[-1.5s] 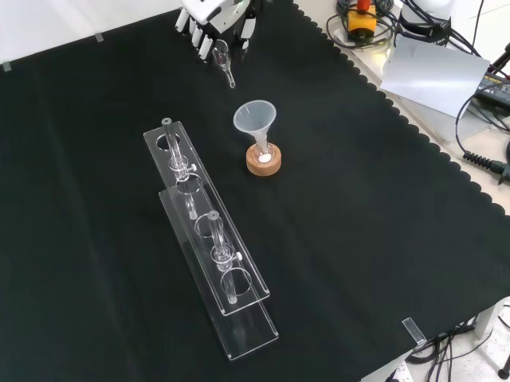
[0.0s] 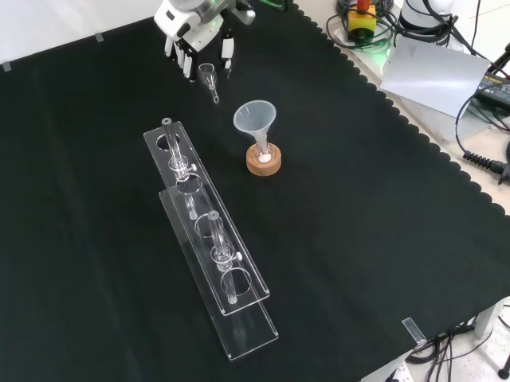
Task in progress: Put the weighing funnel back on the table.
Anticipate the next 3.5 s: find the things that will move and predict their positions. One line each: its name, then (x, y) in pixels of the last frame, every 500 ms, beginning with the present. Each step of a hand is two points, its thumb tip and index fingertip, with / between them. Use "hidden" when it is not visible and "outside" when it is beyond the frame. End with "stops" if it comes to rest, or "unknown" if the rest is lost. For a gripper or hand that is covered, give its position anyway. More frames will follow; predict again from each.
glass weighing funnel: (209, 80) (209, 93) (209, 105) (209, 113) (209, 120) (210, 122) (210, 124) (203, 126)
white robot hand: (228, 76)/(195, 80) (228, 88)/(196, 93) (227, 100)/(196, 105) (226, 110)/(196, 113) (227, 117)/(197, 119) (227, 119)/(197, 122) (226, 122)/(198, 125) (218, 119)/(186, 122)

